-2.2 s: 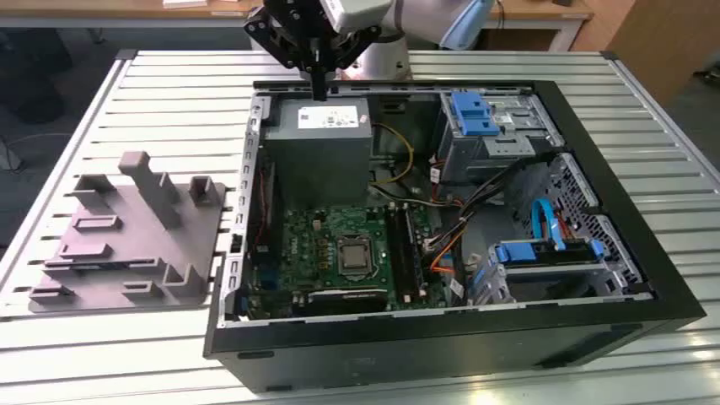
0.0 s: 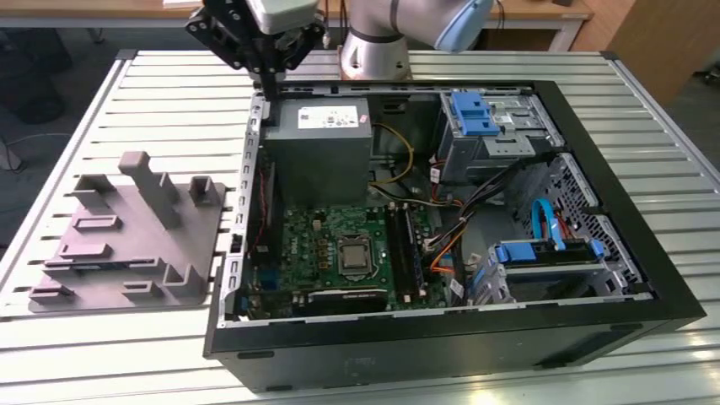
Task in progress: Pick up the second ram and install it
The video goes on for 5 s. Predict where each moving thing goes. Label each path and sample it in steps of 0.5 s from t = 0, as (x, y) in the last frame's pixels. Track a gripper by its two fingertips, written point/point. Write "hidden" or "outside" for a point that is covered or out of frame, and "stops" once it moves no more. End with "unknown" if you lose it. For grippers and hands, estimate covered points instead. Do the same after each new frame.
gripper: (278, 103)/(278, 103) (257, 104)/(257, 104) (236, 105)/(236, 105) (215, 106)/(215, 106) (194, 107)/(194, 107) (173, 108)/(173, 108) (153, 110)/(153, 110) (132, 111)/(132, 111) (115, 112)/(115, 112) (100, 113)/(99, 113) (89, 114)/(88, 114)

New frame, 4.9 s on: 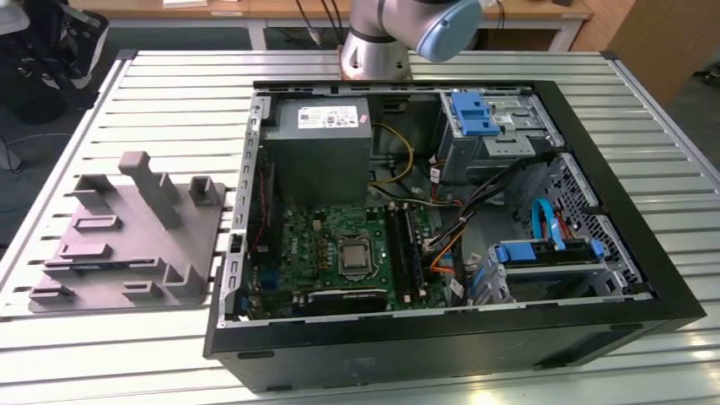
gripper: (90, 114)/(90, 114) (83, 117)/(82, 117) (80, 123)/(80, 123) (76, 132)/(76, 132) (69, 143)/(69, 143) (66, 156)/(66, 156) (63, 167)/(63, 167) (62, 175)/(62, 175) (61, 182)/(61, 182) (61, 188)/(61, 188) (60, 193)/(60, 193)

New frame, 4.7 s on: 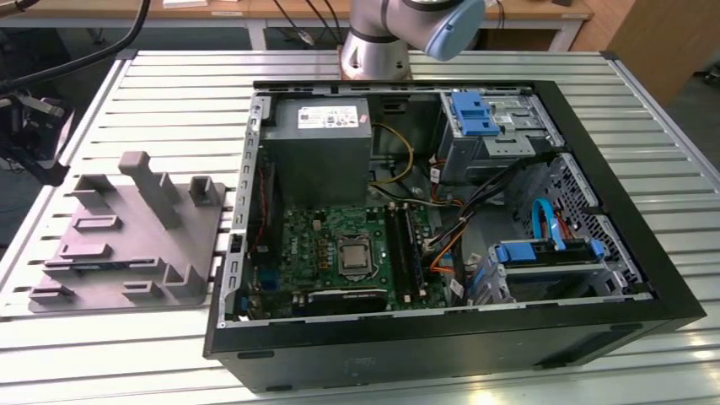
gripper: (61, 190)/(60, 190) (60, 195)/(60, 195) (60, 201)/(60, 201) (60, 206)/(60, 206) (59, 212)/(59, 212) (59, 219)/(59, 219) (59, 225)/(59, 225) (61, 233)/(61, 233) (67, 238)/(67, 238) (72, 243)/(72, 243) (77, 247)/(76, 247)

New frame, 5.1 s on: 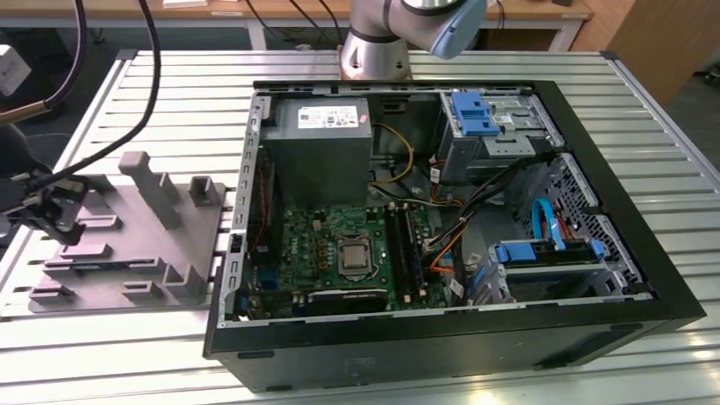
gripper: (77, 248)/(77, 248) (82, 252)/(81, 252) (85, 255)/(85, 255) (88, 257)/(88, 257) (91, 260)/(91, 260) (94, 262)/(94, 262) (97, 265)/(97, 265) stops

